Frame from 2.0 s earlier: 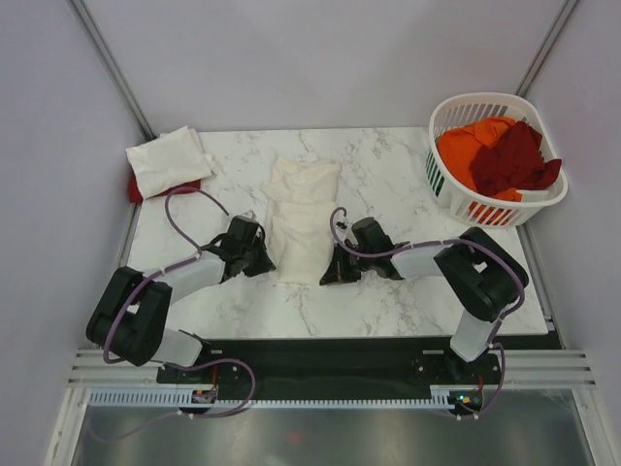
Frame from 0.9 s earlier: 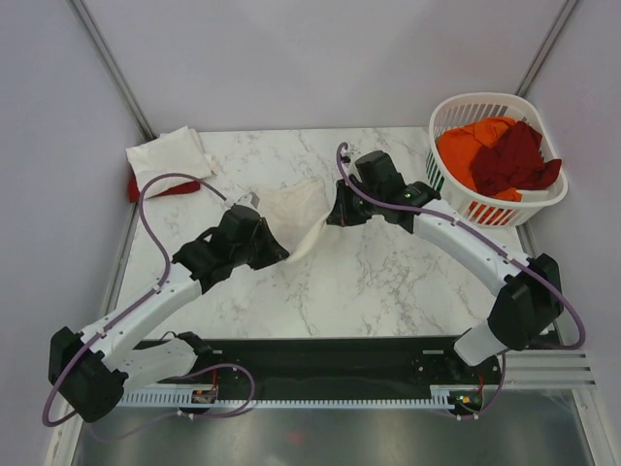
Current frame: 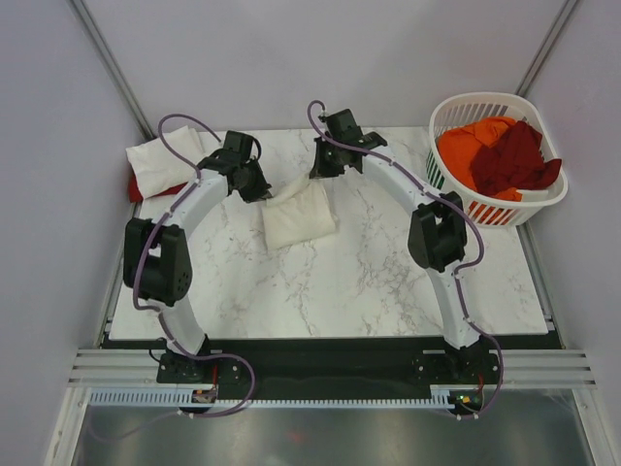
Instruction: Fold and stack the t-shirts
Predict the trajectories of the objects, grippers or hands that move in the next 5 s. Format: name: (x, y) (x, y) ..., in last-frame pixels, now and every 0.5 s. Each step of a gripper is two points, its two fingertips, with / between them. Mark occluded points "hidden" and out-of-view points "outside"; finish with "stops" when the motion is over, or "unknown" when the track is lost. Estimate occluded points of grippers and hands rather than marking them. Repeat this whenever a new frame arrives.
robot's left gripper: (269, 197)/(269, 197) (262, 199)/(270, 195) (237, 163)/(264, 149) (279, 175)/(301, 166) (274, 188)/(294, 180) (262, 165)/(285, 158) (281, 176)/(305, 170) (284, 243)/(304, 236) (264, 246)/(289, 238) (272, 236)/(295, 230) (274, 263)/(294, 258)
robot's right gripper: (313, 177)/(313, 177) (304, 176)/(323, 179) (321, 149)/(331, 151) (320, 217)/(320, 217) (321, 227)/(321, 227) (322, 230)/(333, 231) (321, 189)/(321, 189) (335, 217)/(335, 217) (362, 211)/(362, 211) (309, 186)/(309, 186) (320, 193)/(320, 193)

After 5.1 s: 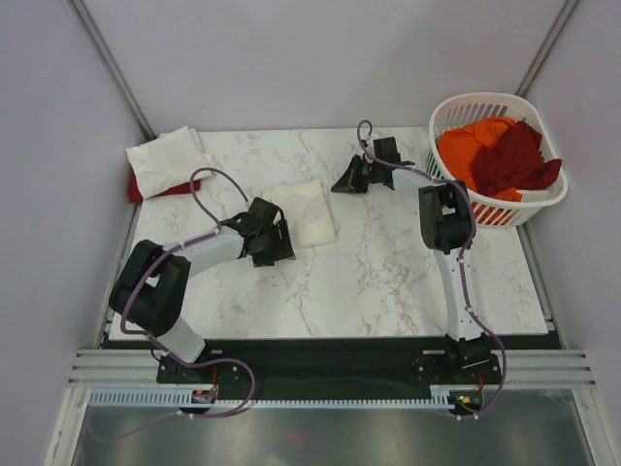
cream t-shirt: (299, 217) (299, 217) (299, 217) (299, 217) (300, 216) (265, 180) (227, 162) (165, 155) (164, 165) stops
robot's left gripper: (274, 263)/(294, 257) (255, 223)/(283, 213) (240, 220)/(263, 206) (264, 217)/(277, 208) (275, 210)/(275, 210) (249, 164)/(249, 164) (213, 135)/(213, 135) (148, 136)/(152, 131) (127, 182)/(148, 161) (122, 173)/(140, 152) (179, 164)/(193, 151)
robot's right gripper: (333, 190)/(333, 190) (352, 179)/(360, 181) (341, 215)/(352, 216) (349, 212)/(363, 212) (350, 213)/(364, 213) (350, 210)/(364, 210) (348, 213)/(362, 213) (347, 211)/(360, 211) stops

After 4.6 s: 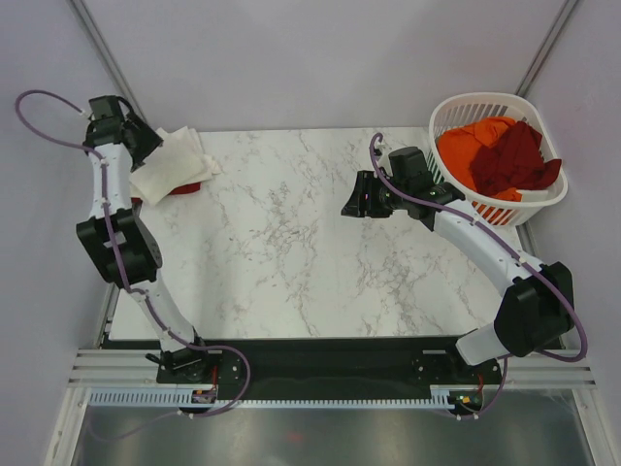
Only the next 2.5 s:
robot's left gripper: (145, 161)/(162, 145) (175, 163)/(185, 153) (178, 163)/(178, 163) (176, 164)/(178, 163) (127, 128)/(155, 106) (171, 214)/(199, 199)
robot's right gripper: (342, 212)/(356, 212) (343, 213)/(356, 213) (343, 213)/(356, 213) (343, 212)/(356, 212) (339, 207)/(357, 206) (345, 193)/(366, 182)

